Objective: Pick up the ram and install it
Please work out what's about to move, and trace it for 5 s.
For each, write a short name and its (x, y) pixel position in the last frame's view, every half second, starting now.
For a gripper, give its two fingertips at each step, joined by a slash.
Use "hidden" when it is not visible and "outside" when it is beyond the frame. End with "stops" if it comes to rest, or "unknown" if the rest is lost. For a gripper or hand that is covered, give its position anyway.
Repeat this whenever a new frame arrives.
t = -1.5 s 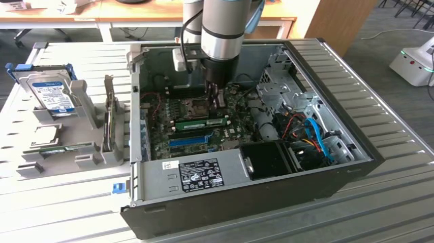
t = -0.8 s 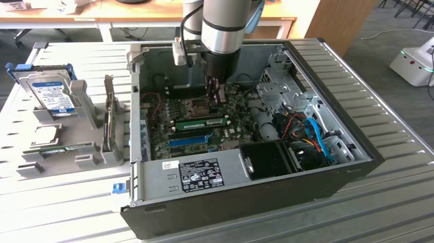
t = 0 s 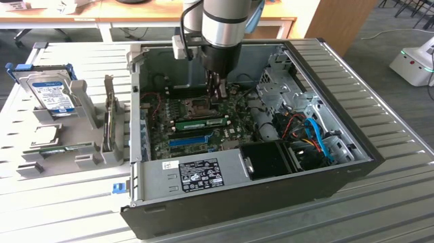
black robot gripper: (212, 103)/(214, 103) (212, 100)/(215, 101) (212, 98)/(215, 99) (212, 97)/(215, 97) (213, 95)/(215, 96) (213, 93)/(215, 94) (213, 92)/(216, 92) stops

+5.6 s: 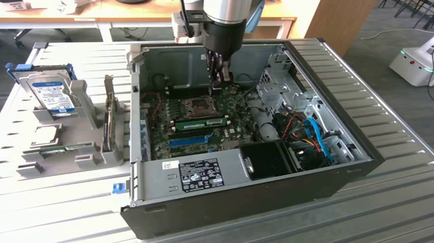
black robot gripper: (214, 88)/(216, 89) (214, 88)/(216, 89) (215, 88)/(218, 89) (218, 88)/(221, 89) (221, 88)/(224, 89) (225, 88)/(227, 89) (227, 89)/(230, 89) (228, 89)/(231, 90) (229, 90)/(232, 91) stops

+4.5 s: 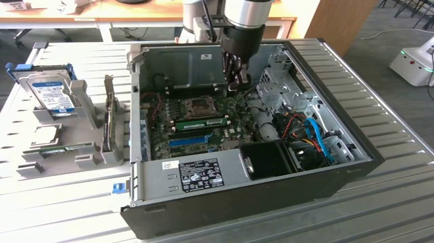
black robot gripper: (230, 90)/(233, 91) (229, 93)/(232, 93) (229, 95)/(231, 95) (228, 97)/(231, 98) (228, 99)/(230, 100) (227, 101)/(230, 102) (227, 103)/(229, 103) (226, 105)/(229, 105) (226, 107)/(228, 108) (225, 109)/(228, 110) (225, 111)/(227, 112)

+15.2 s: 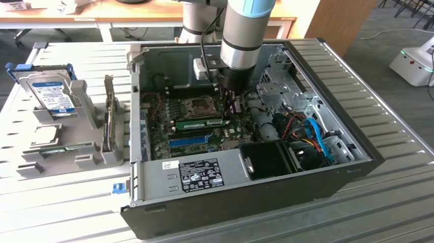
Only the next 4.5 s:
black robot gripper: (225, 118)/(228, 119) (225, 118)/(228, 118) (225, 116)/(228, 117) (225, 114)/(228, 115) (226, 113)/(229, 113) (226, 111)/(229, 112) (226, 111)/(229, 112) (225, 111)/(228, 112) (222, 111)/(225, 112) (218, 112)/(220, 113)

